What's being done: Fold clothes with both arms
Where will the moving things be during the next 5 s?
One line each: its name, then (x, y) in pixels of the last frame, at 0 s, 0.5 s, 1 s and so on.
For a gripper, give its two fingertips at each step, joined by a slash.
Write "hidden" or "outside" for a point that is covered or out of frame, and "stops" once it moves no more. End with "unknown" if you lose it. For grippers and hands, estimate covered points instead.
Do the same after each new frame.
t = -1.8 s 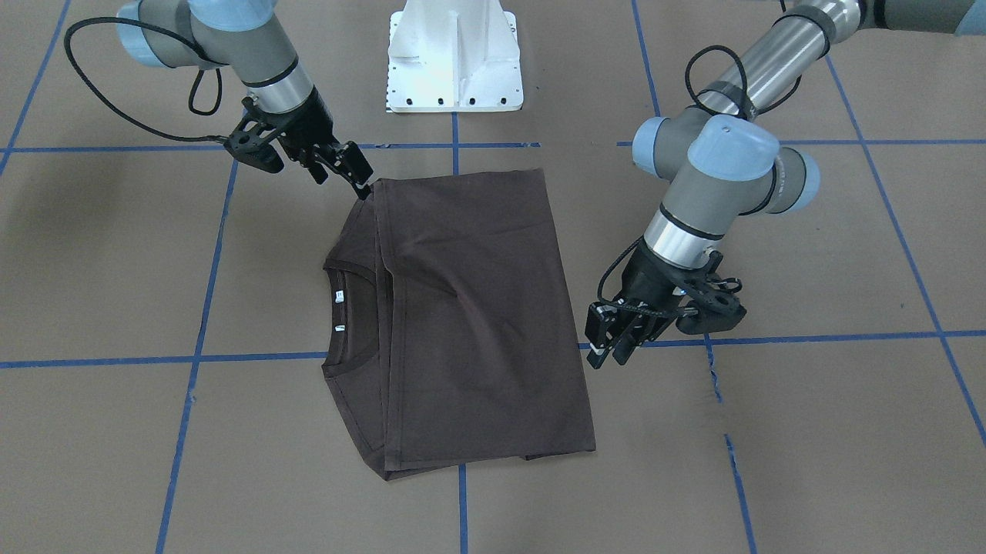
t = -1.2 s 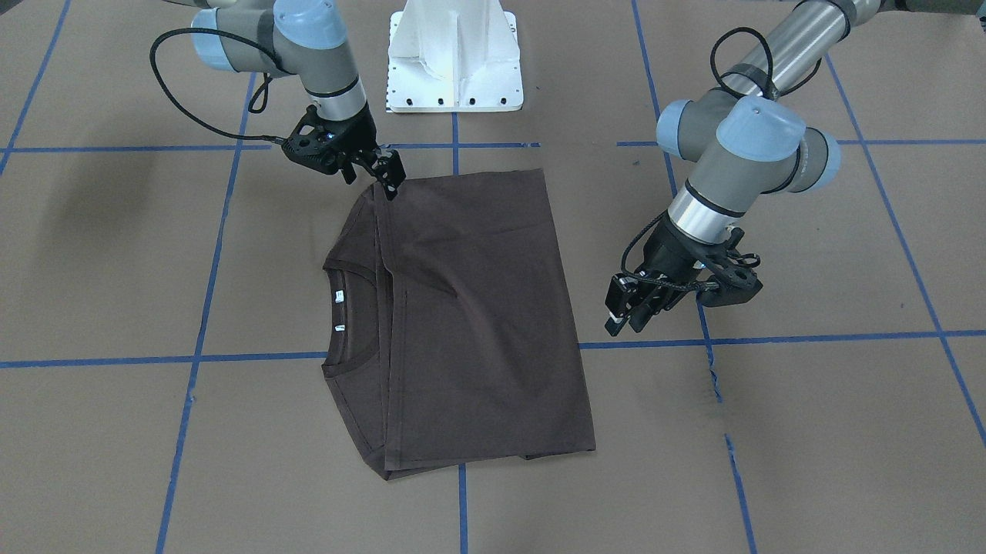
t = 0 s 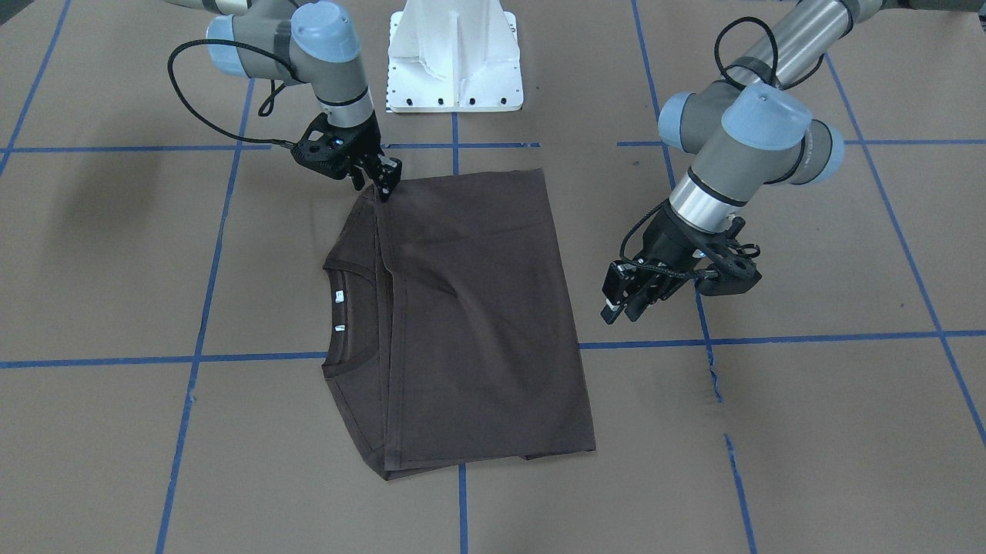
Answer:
dark brown T-shirt: (458, 322) (458, 322) (457, 319) (456, 315) (447, 294) (439, 274) (439, 274) (439, 274) (439, 274) (439, 274) (437, 258)
robot's left gripper: (628, 321)/(605, 323) (631, 314)/(608, 316) (631, 312)/(608, 314) (619, 287)/(598, 289) (567, 215)/(547, 217) (546, 156)/(527, 161) (544, 142)/(525, 147) (541, 139)/(523, 144) (538, 141)/(522, 145) (532, 143)/(524, 145) (527, 138)/(527, 139)
robot's right gripper: (385, 199)/(362, 188) (384, 196)/(364, 188) (377, 191)/(376, 191) (379, 175)/(378, 175) (378, 136)/(377, 135) (374, 131)/(373, 130) stops

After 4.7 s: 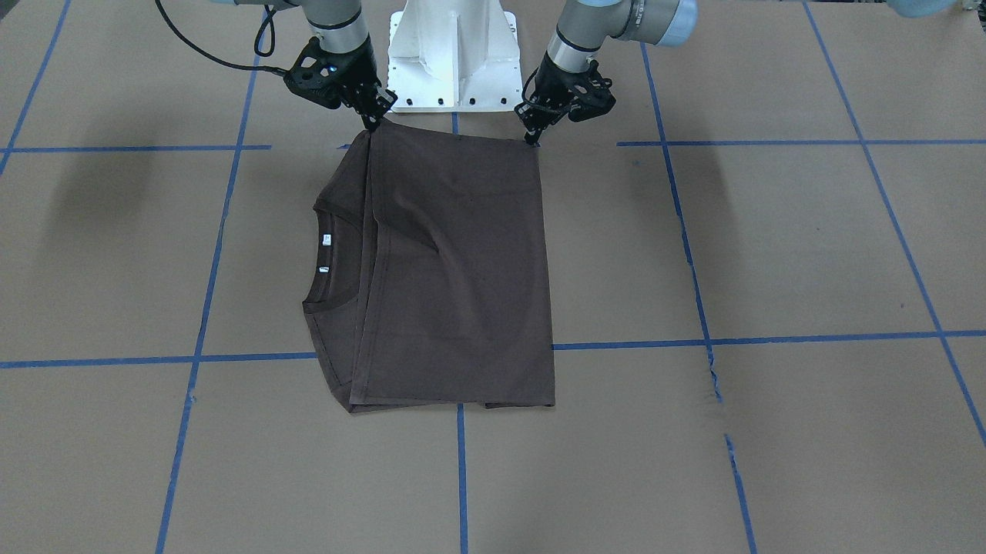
dark brown T-shirt: (439, 274) (436, 251) (432, 229) (431, 243) (430, 266) (430, 282) stops
robot's left gripper: (528, 145)/(528, 145) (526, 129)/(526, 129) (512, 82)/(512, 82) (513, 158)/(513, 158) (532, 276)/(530, 276) (578, 367)/(555, 376) (679, 349)/(653, 351) (943, 338)/(908, 330) outside outside outside
robot's right gripper: (374, 128)/(373, 128) (374, 121)/(372, 120) (359, 96)/(358, 95) (352, 163)/(351, 162) (357, 276)/(356, 275) (354, 401)/(324, 383) (235, 408)/(184, 385) outside outside outside outside

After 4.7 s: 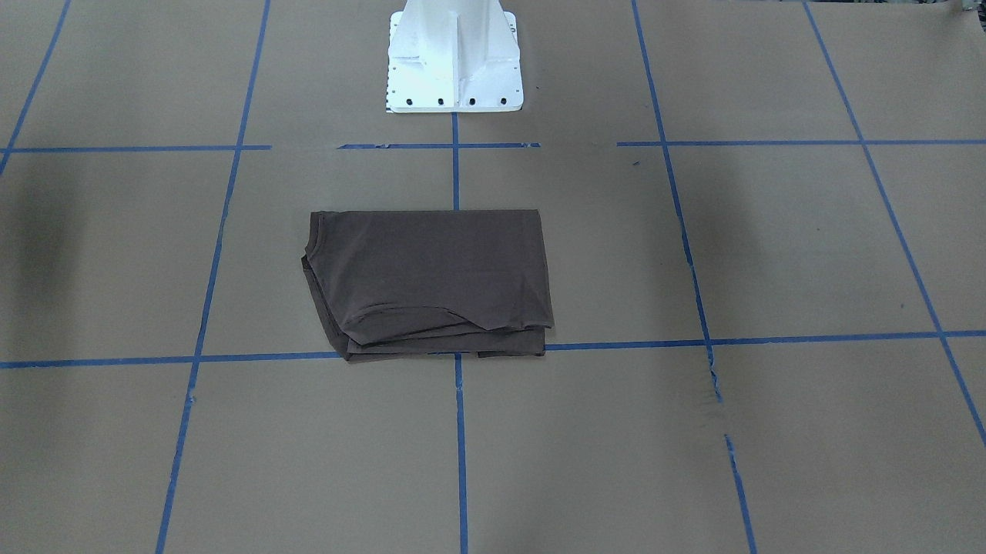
robot's left gripper: outside outside outside outside outside outside outside outside outside stops

